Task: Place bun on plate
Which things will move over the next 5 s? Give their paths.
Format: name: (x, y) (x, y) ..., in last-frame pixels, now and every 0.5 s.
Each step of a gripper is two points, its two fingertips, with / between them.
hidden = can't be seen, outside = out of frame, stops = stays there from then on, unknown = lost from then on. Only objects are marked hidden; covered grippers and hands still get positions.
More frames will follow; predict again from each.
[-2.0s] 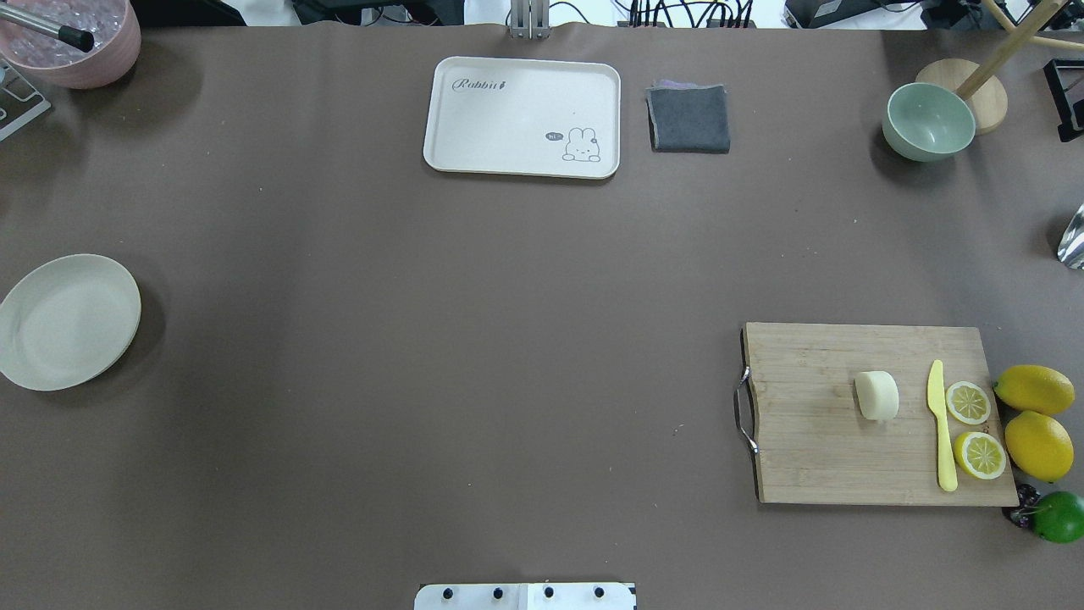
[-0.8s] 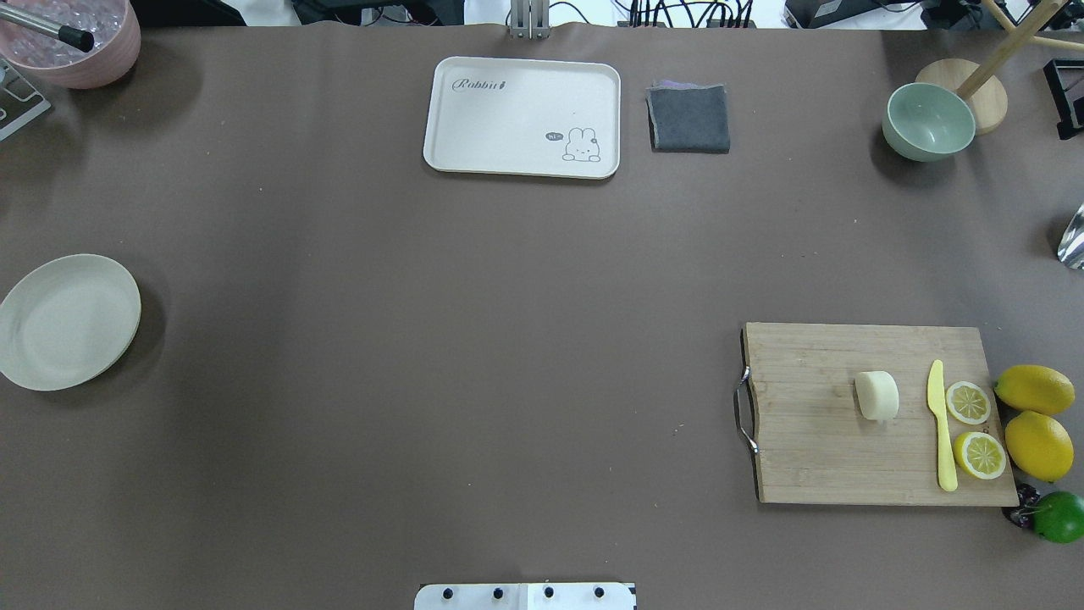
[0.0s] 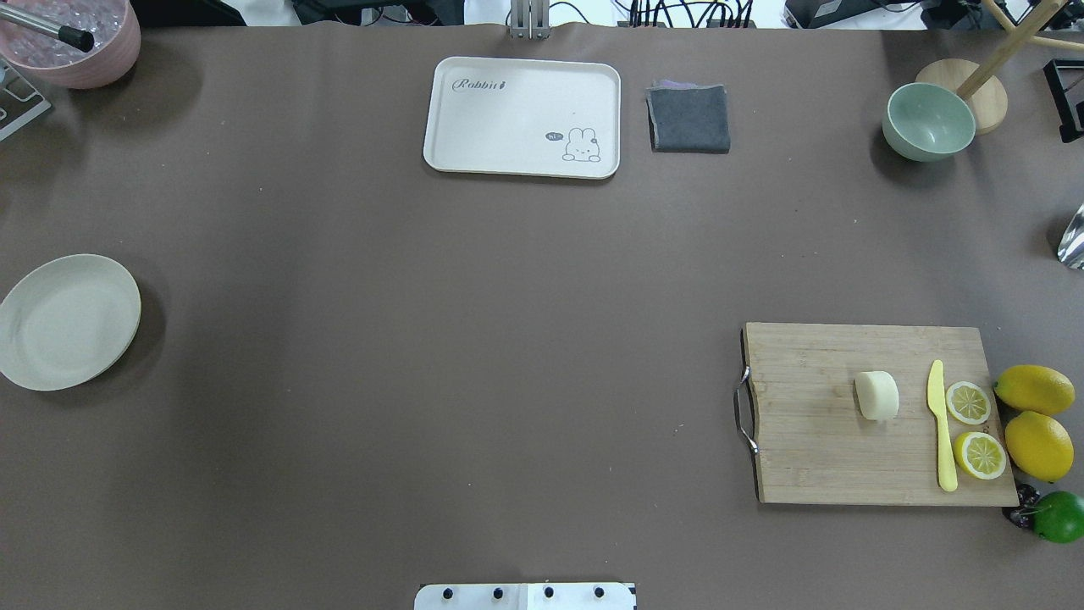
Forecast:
round white plate: (68, 322) (68, 322) (68, 322) (68, 322) (68, 322) (68, 322) (73, 311) (88, 292) (124, 249) (213, 190) (322, 184)
robot's left gripper: outside outside outside outside/(6, 252) outside/(32, 270) (9, 270)/(44, 285) (19, 275)/(41, 286) (35, 274)/(39, 275) (51, 241)/(54, 242) (145, 171)/(148, 171) (299, 188)/(302, 188)
robot's right gripper: (1066, 135)/outside (1060, 132)/outside (1059, 132)/outside (1061, 134)/outside (1058, 128)/outside (1057, 126)/outside (1055, 126)/outside (1051, 122)/outside (1036, 128)/outside (1016, 135)/(1080, 129) (1000, 127)/(1064, 119)

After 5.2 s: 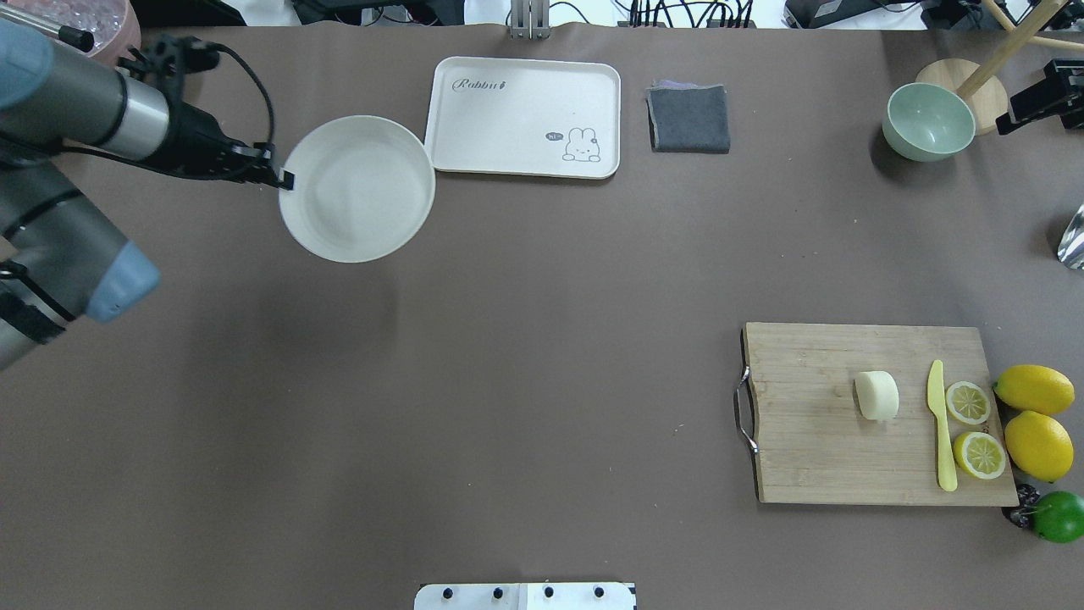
round white plate: (357, 188) (427, 257) (496, 326) (532, 361) stops
white steamed bun: (876, 395) (876, 395) (876, 395) (876, 395) (876, 395) (876, 395) (876, 395) (876, 395) (874, 393) (857, 368) (757, 312)
robot's left gripper: (345, 217)/(347, 217) (439, 316)/(441, 316) (446, 338)/(470, 340) (370, 254)/(424, 252) (249, 164)/(306, 161) (149, 101)/(208, 102) (120, 80)/(181, 81) (106, 76)/(168, 77) (104, 72)/(167, 73) (107, 72)/(170, 74) (122, 78)/(184, 81)
robot's right gripper: (994, 127)/(1057, 120) (989, 130)/(1052, 124) (984, 127)/(1048, 123) (923, 137)/(985, 130) (860, 199)/(919, 191) (855, 290)/(915, 283) (834, 358)/(893, 351) (844, 387)/(904, 380) (853, 401)/(897, 394) (845, 376)/(854, 374) (761, 292)/(770, 290)

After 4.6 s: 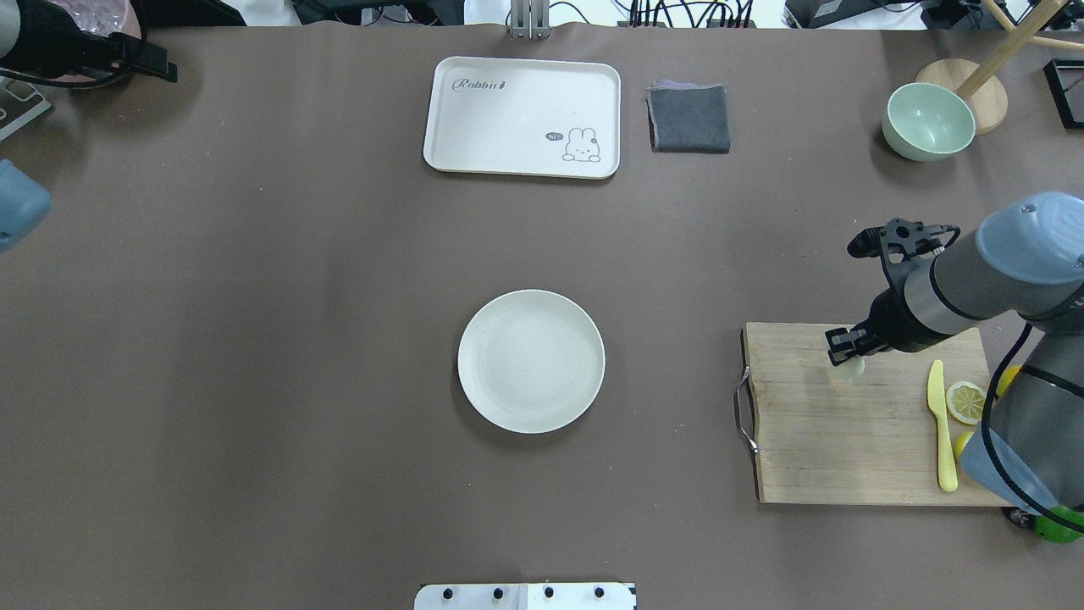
white steamed bun: (847, 354) (732, 300) (627, 275) (565, 313) (538, 338) (531, 342) (523, 349) stops
robot's left gripper: (108, 72)/(171, 74) (131, 86)/(193, 89) (165, 111)/(224, 117) (172, 118)/(229, 124) (171, 121)/(228, 126) (164, 126)/(221, 131) (160, 131)/(216, 135) (152, 123)/(209, 126) (73, 87)/(133, 80) outside/(1, 22) outside
robot's right gripper: (832, 360)/(841, 358) (732, 277)/(741, 275) (614, 275)/(621, 273) (559, 323)/(566, 320) (526, 343)/(534, 340) (511, 359)/(553, 342) (502, 364)/(562, 339) (519, 327)/(579, 304) (617, 233)/(677, 218) (766, 172)/(826, 161) (922, 140)/(982, 128)

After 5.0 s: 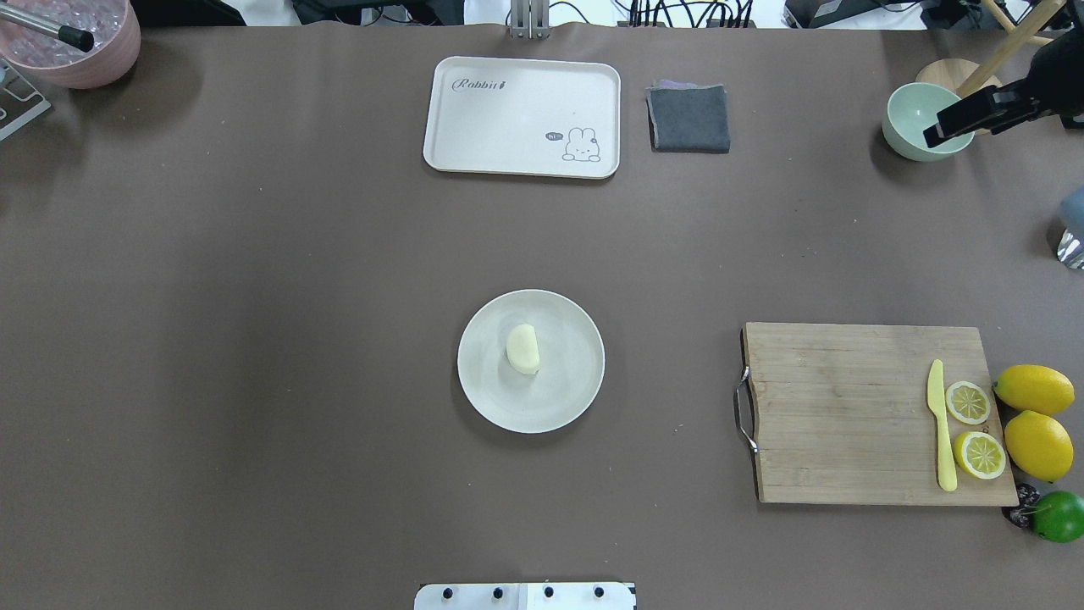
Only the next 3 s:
robot's right gripper: (929, 140)/(990, 127) (1004, 146)/(1066, 130) (1027, 129)/outside (1034, 123)/outside (1033, 121)/outside (1052, 109)/outside (1069, 99)/outside

